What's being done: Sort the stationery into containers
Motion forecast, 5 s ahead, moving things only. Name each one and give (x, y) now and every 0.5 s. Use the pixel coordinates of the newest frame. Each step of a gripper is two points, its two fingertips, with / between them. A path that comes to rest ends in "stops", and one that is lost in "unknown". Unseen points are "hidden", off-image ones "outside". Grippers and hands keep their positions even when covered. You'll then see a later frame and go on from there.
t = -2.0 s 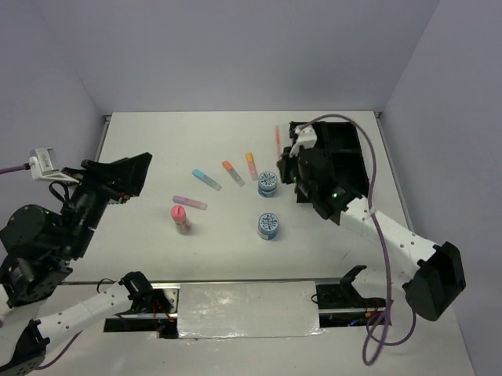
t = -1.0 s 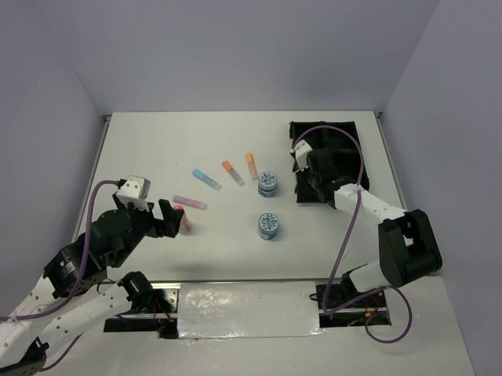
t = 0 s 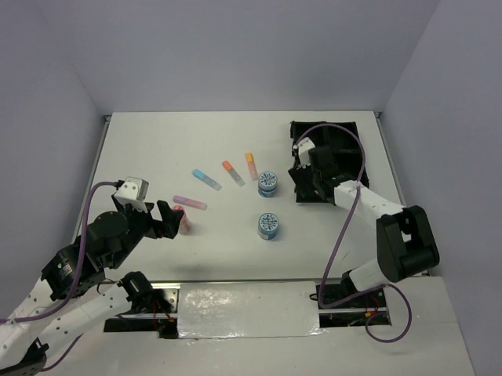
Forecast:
orange-capped grey highlighter: (233, 173) (233, 173) (233, 173) (233, 173) (226, 177) (272, 137) (305, 118) (308, 132) (311, 143) hidden (310, 141)
robot's left gripper: (154, 204)/(182, 210) (146, 203)/(176, 206) (122, 205)/(153, 199) stops
robot's right gripper: (304, 184)/(326, 171) (293, 153)/(320, 146) (220, 156)/(238, 146) (230, 181)/(241, 174) (229, 182)/(234, 179) (238, 131)/(243, 129) (305, 126)/(311, 126) (310, 131)/(316, 131) (300, 132)/(316, 130) (237, 143)/(258, 135) (242, 173)/(259, 166)

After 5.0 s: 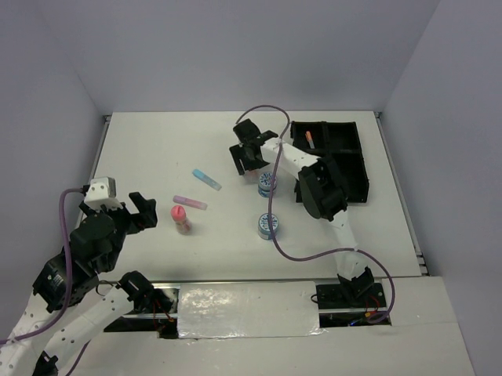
yellow-capped peach highlighter: (252, 166) (253, 161) (270, 123) hidden hidden hidden hidden (299, 140) stops
blue highlighter: (207, 179) (207, 179) (207, 179) (207, 179) (207, 179) (207, 179) (207, 179) (206, 179) (204, 179) (236, 168) (240, 178)
robot's left gripper: (123, 204)/(153, 199) (122, 204)/(153, 199) (125, 203)/(156, 199) (130, 201)/(161, 197) (129, 201)/(160, 196) (173, 161)/(201, 152) (184, 172)/(203, 158) (191, 182)/(206, 170) (200, 180)/(204, 177) (229, 162)/(236, 159) (235, 172)/(242, 170)
robot's right gripper: (243, 173)/(259, 167) (247, 171)/(252, 170) (282, 123)/(287, 122) (313, 139)/(319, 138) (306, 139)/(325, 136) (279, 140)/(305, 134) (291, 176)/(317, 169) (283, 192)/(307, 183) (271, 198)/(292, 187) (249, 196)/(261, 190) (241, 191)/(248, 186)

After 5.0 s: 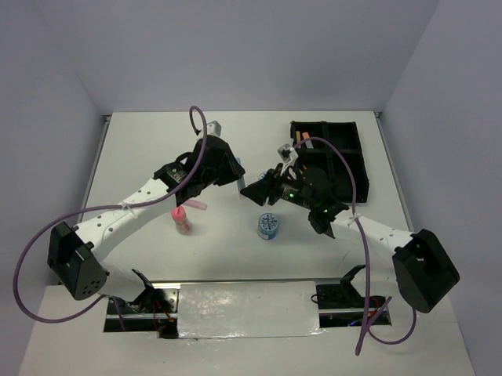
blue highlighter: (240, 178) (242, 179) (271, 143) (311, 115) (315, 129) (316, 137) hidden (316, 139) stops
purple-pink highlighter: (190, 203) (190, 203) (190, 203) (190, 203) (190, 203) (190, 203) (190, 203) (190, 203) (188, 202) (191, 190) (211, 165)
robot's left gripper: (235, 172)/(242, 170) (236, 173)/(242, 171) (165, 128)/(194, 115) (123, 204)/(155, 201) (122, 202)/(153, 197) (122, 202)/(154, 197) (133, 187)/(160, 172) (160, 189)/(180, 172) (173, 207)/(189, 195) (184, 196)/(187, 194) (206, 150)/(211, 147)
robot's right gripper: (241, 191)/(248, 186) (239, 187)/(239, 187) (262, 155)/(265, 155) (310, 119)/(313, 119) (312, 133)/(315, 133) (306, 136)/(318, 135) (269, 139)/(294, 132) (270, 185)/(294, 177) (272, 190)/(296, 181) (266, 194)/(287, 184) (243, 196)/(260, 189)

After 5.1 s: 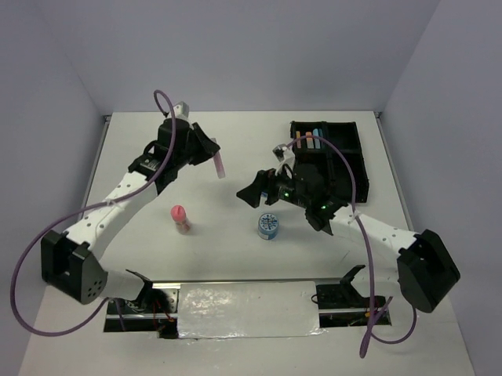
purple-pink highlighter: (217, 158) (229, 170) (232, 178) (279, 138) (307, 118) (306, 129) (302, 139) stops
robot's left gripper: (211, 149)/(217, 146) (225, 161)/(230, 160) (217, 170)/(238, 165) (163, 162)/(193, 157) (163, 203)/(191, 208) (165, 202)/(193, 206) (148, 200)/(178, 199) stops
robot's right gripper: (237, 193)/(253, 186) (223, 187)/(234, 181) (225, 181)/(227, 180) (277, 140)/(280, 140) (302, 120)/(305, 119) (307, 124)/(318, 123) (285, 139)/(309, 135) (254, 176)/(278, 169) (256, 181)/(279, 175) (257, 181)/(275, 176) (257, 182)/(274, 178)

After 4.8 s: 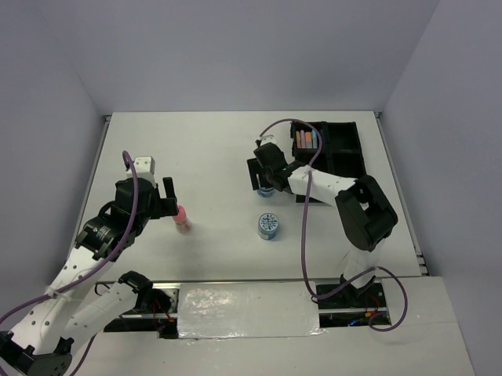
blue jar with patterned lid: (266, 184) (266, 186) (304, 148) (339, 118) (344, 123) (341, 130) stops
robot's left gripper: (145, 199)/(174, 197) (145, 199)/(174, 197) (144, 199)/(173, 197) (144, 199)/(173, 197) (143, 199)/(173, 197) (144, 199)/(173, 197) (145, 199)/(174, 198) (146, 199)/(175, 198) (126, 203)/(156, 195) (111, 207)/(141, 195) (117, 204)/(147, 193)
robot's right gripper: (256, 183)/(275, 178) (259, 181)/(276, 177) (305, 138)/(324, 139) (335, 110)/(353, 115) (342, 117)/(358, 123) (336, 120)/(352, 126) (333, 125)/(349, 130) (327, 116)/(348, 123) (255, 105)/(283, 102) (261, 218)/(286, 209) (257, 227)/(281, 219)

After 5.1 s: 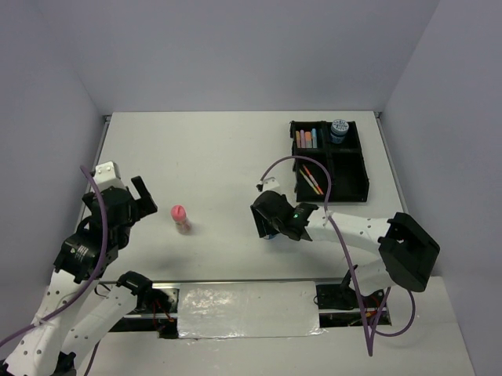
blue jar with patterned lid: (268, 226) (279, 194) (322, 128) (339, 124) (336, 130) (335, 133) (337, 138) (339, 141) stops
robot's left gripper: (118, 203)/(148, 193) (120, 202)/(150, 192) (118, 202)/(148, 192) (119, 201)/(150, 191) (120, 201)/(150, 192) (120, 201)/(150, 192) (120, 201)/(150, 192) (121, 201)/(151, 192) (122, 200)/(152, 192) (109, 208)/(139, 194) (99, 211)/(128, 194)
robot's right gripper: (261, 227)/(278, 221) (268, 189)/(287, 185) (322, 120)/(340, 123) (342, 121)/(359, 124) (333, 125)/(350, 129) (330, 127)/(347, 131) (331, 131)/(348, 136) (332, 134)/(349, 139) (330, 118)/(353, 126) (275, 140)/(301, 139) (190, 214)/(210, 197)

